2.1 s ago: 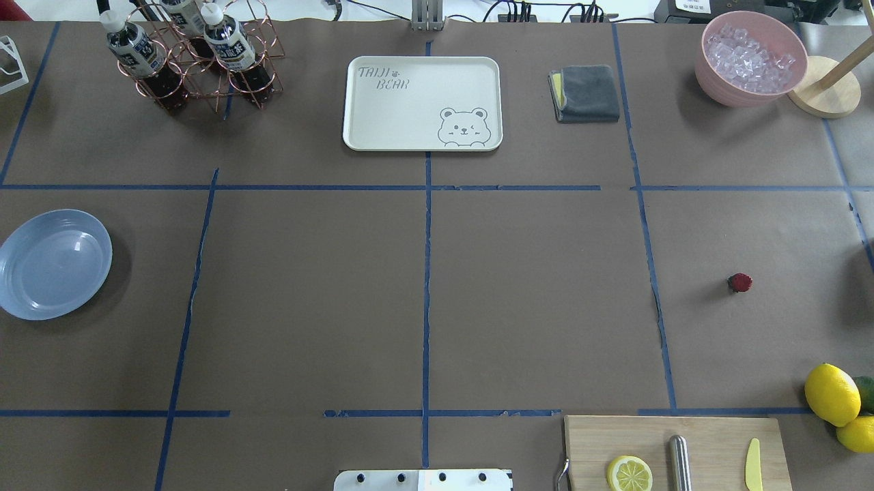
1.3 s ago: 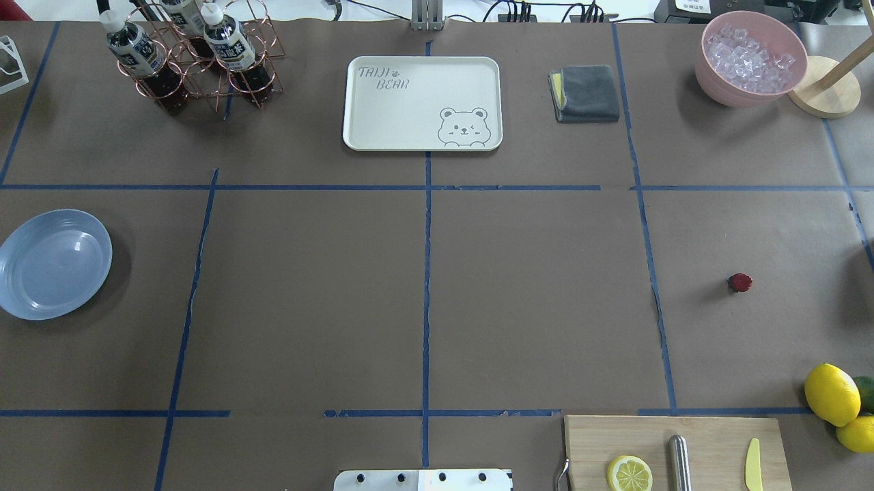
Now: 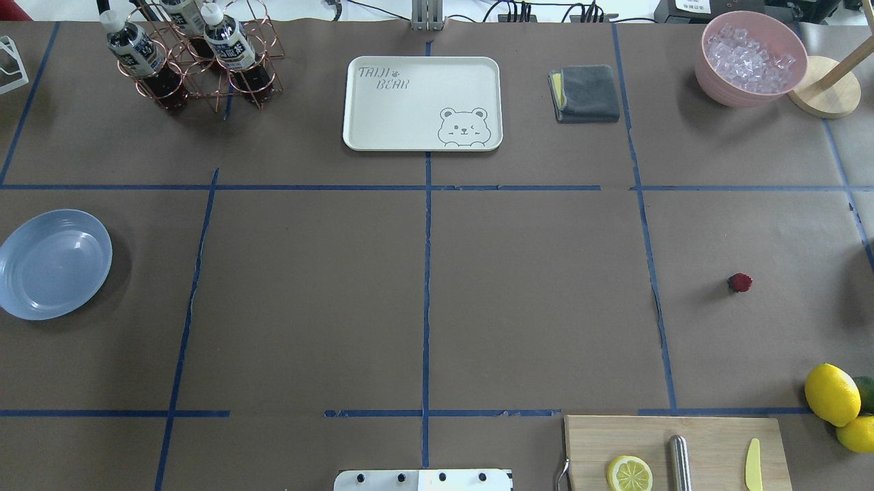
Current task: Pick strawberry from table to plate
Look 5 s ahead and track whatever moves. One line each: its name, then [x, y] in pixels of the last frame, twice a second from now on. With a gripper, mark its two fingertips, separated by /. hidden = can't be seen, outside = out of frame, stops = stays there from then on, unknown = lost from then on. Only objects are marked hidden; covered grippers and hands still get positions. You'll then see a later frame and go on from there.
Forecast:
blue plate: [53, 265] [53, 265] [53, 265] [53, 265] [53, 265] [58, 266] [92, 251] [161, 213] [388, 241] [420, 266] [423, 272]
left gripper: outside outside outside outside [16, 258]/[11, 261] [19, 255]/[14, 258] [48, 237]/[42, 241] [113, 204]/[108, 208] [338, 232]/[335, 239] [374, 256]/[370, 262] [311, 219]/[306, 227]

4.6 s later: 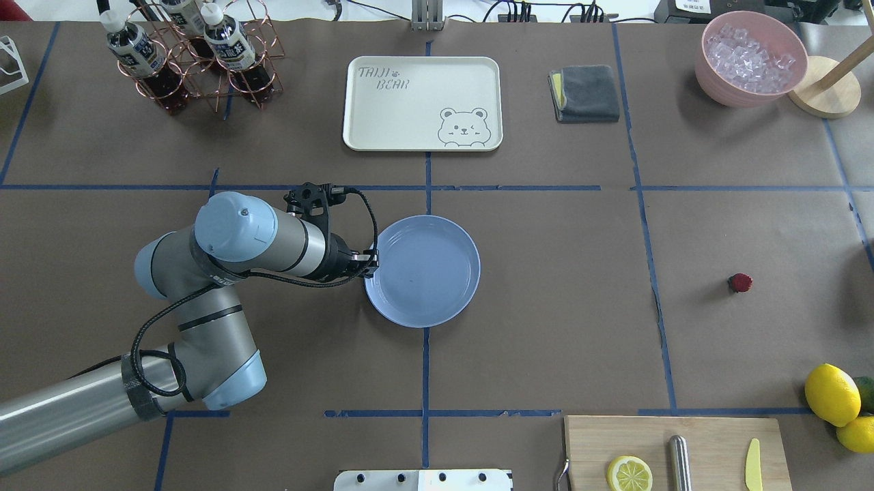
red strawberry: [739, 282] [739, 282] [739, 282] [739, 282] [739, 282] [739, 282] [739, 282] [739, 282] [734, 280] [730, 277] [661, 255]
left gripper: [377, 261]/[373, 267] [293, 208]/[288, 216] [209, 155]/[204, 165] [125, 102]/[119, 114] outside outside outside outside outside outside outside
right gripper: outside outside outside outside outside [804, 196]/[808, 206] [754, 234]/[759, 244] [716, 259]/[725, 270] [716, 265]/[727, 277] [717, 271]/[730, 283] [652, 253]/[660, 264]

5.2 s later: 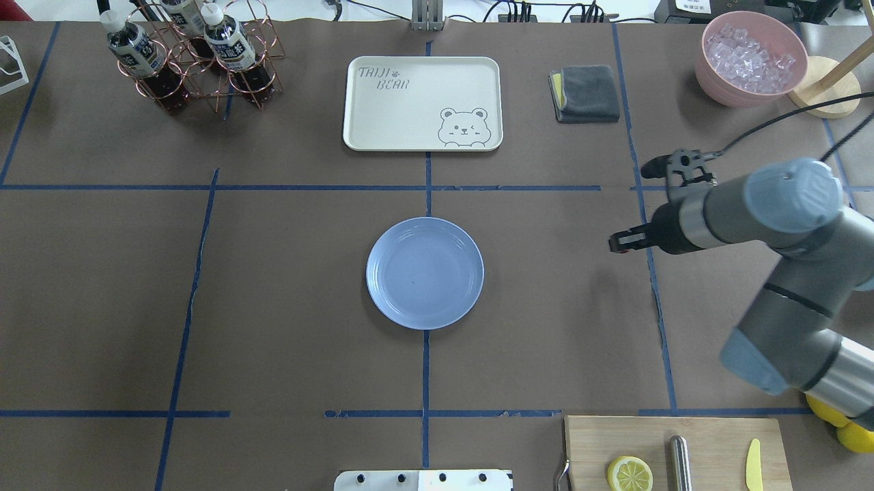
red strawberry: [619, 241] hidden hidden hidden hidden hidden hidden [426, 270] stops
right gripper: [610, 240]/[616, 250] [438, 230]/[442, 240] [412, 246]/[420, 255] [405, 265]/[418, 274] [386, 255]/[393, 265] outside outside outside outside outside outside

